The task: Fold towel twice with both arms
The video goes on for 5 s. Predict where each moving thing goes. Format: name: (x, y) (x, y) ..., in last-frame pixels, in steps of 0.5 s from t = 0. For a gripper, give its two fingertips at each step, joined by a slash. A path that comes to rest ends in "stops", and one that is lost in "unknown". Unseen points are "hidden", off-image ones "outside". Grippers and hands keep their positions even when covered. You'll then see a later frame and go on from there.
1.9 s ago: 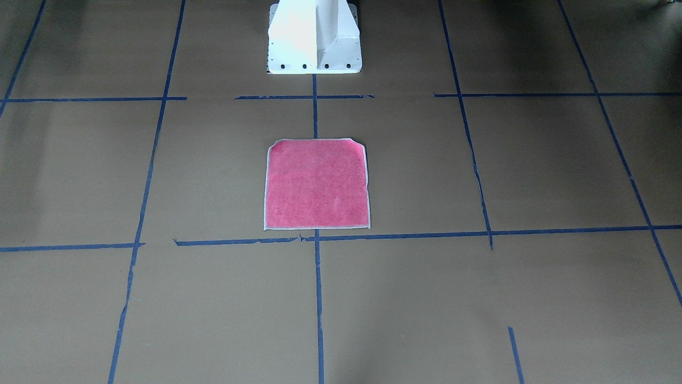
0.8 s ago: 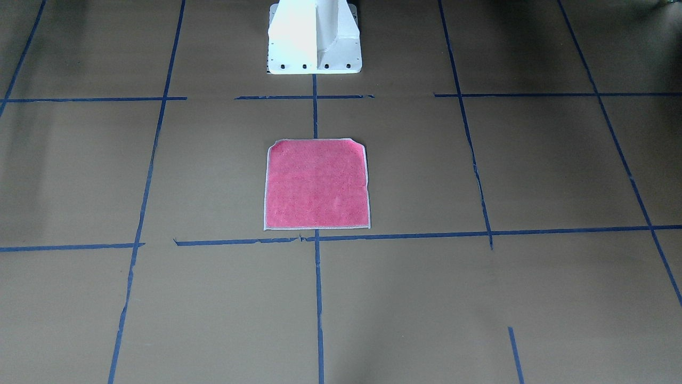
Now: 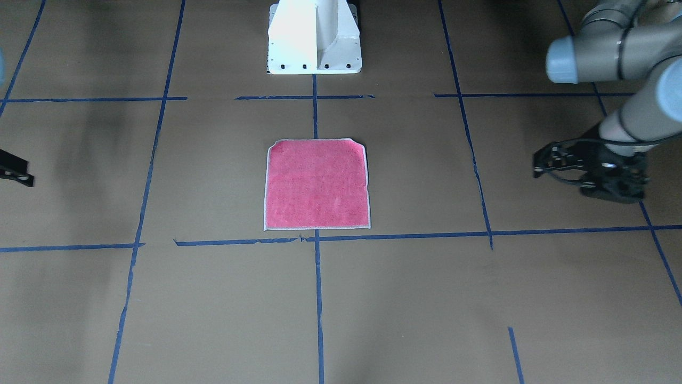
robot's left gripper: (578, 184)/(535, 176) (486, 169)/(446, 170) (421, 141)/(385, 151) (393, 121)/(360, 133) (381, 119)/(350, 133) (373, 128)/(343, 143) (375, 134)/(347, 151) (380, 138)/(351, 153) (379, 139)/(351, 154) (375, 139)/(347, 154) (371, 141)/(347, 153)
robot's right gripper: (33, 182)/outside (148, 166)/(106, 164) (214, 151)/(177, 145) (263, 127)/(228, 120) (278, 130)/(244, 120) (273, 151)/(239, 138) (280, 165)/(247, 152) (278, 157)/(247, 145) (278, 145)/(247, 133) stops

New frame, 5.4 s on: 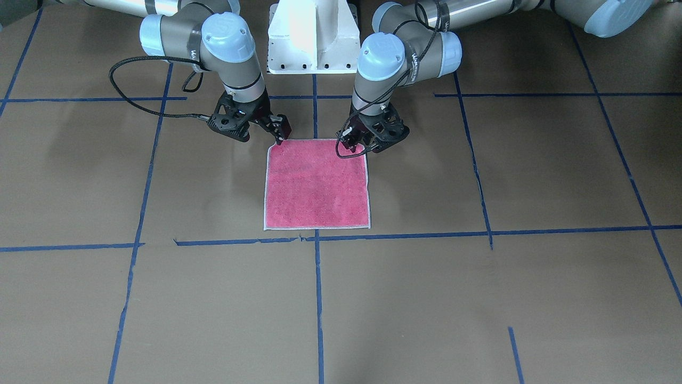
robot's right gripper: (280, 142)/(249, 130) (281, 140)/(249, 129) (281, 140)/(249, 129) (279, 145)/(248, 133) (290, 145)/(259, 134) (295, 153)/(264, 142) (295, 153)/(265, 143) (290, 150)/(262, 140) (289, 150)/(266, 141) (285, 149)/(269, 143) (278, 146)/(276, 146)

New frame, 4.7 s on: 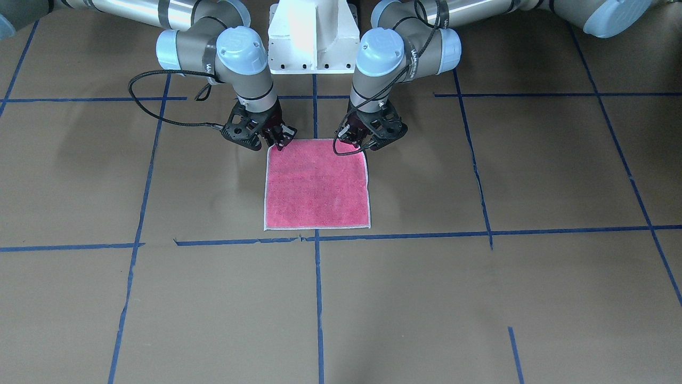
pink and grey towel: (317, 183) (317, 183) (317, 181) (321, 173) (324, 166) (323, 168) (323, 172) (324, 177) (325, 183) (325, 188) (325, 190)
robot's left gripper: (356, 147)/(355, 147) (356, 147)/(355, 147) (355, 146)/(354, 146) (357, 135)/(357, 135) (361, 123)/(360, 123) (358, 124)/(358, 124) (364, 135)/(364, 135) (366, 147)/(366, 147) (366, 160)/(365, 160) (369, 170)/(369, 171) (367, 178)/(367, 178)
robot's right gripper: (282, 148)/(272, 144) (276, 146)/(276, 146) (276, 146)/(276, 146) (279, 139)/(279, 139) (280, 126)/(280, 126) (273, 137)/(273, 137) (271, 147)/(270, 147) (276, 152)/(276, 152) (277, 165)/(277, 164) (277, 180)/(277, 180) (276, 185)/(276, 185)

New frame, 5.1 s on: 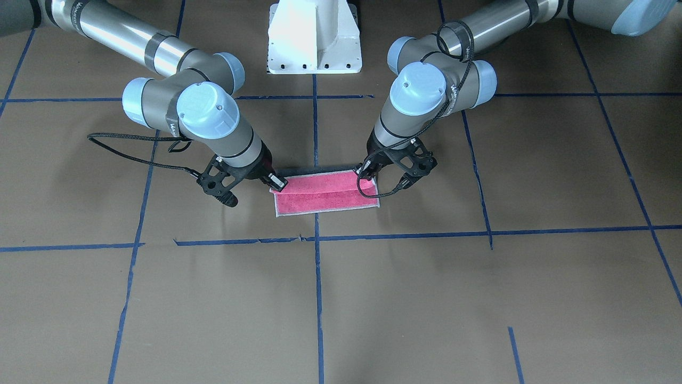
robot's left gripper: (368, 179)/(367, 179) (368, 180)/(366, 181) (377, 178)/(359, 190) (400, 186)/(370, 200) (411, 181)/(379, 185) (404, 169)/(372, 167) (390, 161)/(360, 156) (388, 163)/(361, 159) (385, 165)/(364, 162) (381, 168)/(362, 166) (377, 169)/(360, 167)
robot's right gripper: (276, 186)/(275, 186) (276, 188)/(275, 187) (281, 206)/(265, 197) (253, 240)/(223, 221) (196, 239)/(164, 225) (170, 225)/(136, 216) (161, 226)/(127, 217) (112, 227)/(76, 221) (59, 233)/(20, 229) (53, 234)/(14, 230) (53, 232)/(14, 229)

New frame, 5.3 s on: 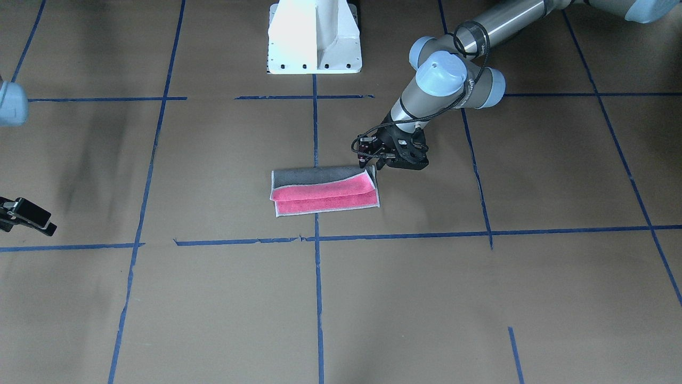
pink and grey towel: (325, 190) (325, 190) (325, 190) (322, 190) (318, 190) (315, 190) (307, 190) (300, 190) stops
robot's left gripper: (376, 169)/(360, 168) (372, 174)/(360, 173) (368, 175)/(364, 175) (367, 173)/(366, 173) (351, 165)/(350, 165) (335, 169)/(334, 169) (303, 179)/(303, 179) (280, 169)/(280, 169) (279, 172)/(278, 172) (278, 177)/(277, 177) (269, 174)/(268, 174)
robot's right gripper: (52, 232)/(13, 228) (49, 231)/(11, 228) (47, 232)/(8, 228) (44, 232)/(5, 228) (37, 232)/outside (36, 232)/outside stops

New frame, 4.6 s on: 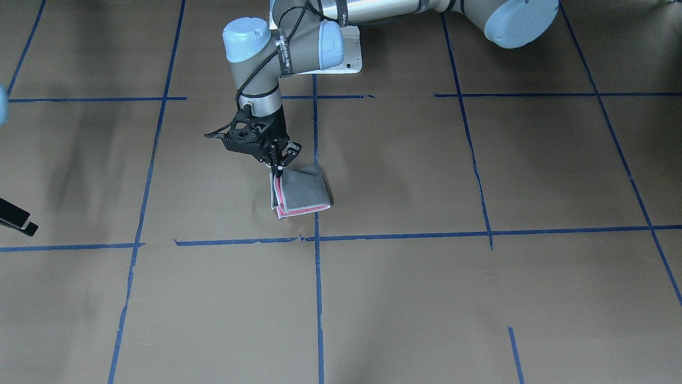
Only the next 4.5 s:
robot's left gripper: (277, 177)/(276, 177) (268, 174)/(266, 173) (278, 173)/(250, 165) (348, 170)/(307, 158) (459, 173)/(413, 161) (618, 182)/(568, 170) outside outside outside outside
robot's right gripper: (33, 232)/outside (30, 232)/outside (29, 232)/outside (28, 233)/outside (4, 233)/outside outside outside outside outside outside

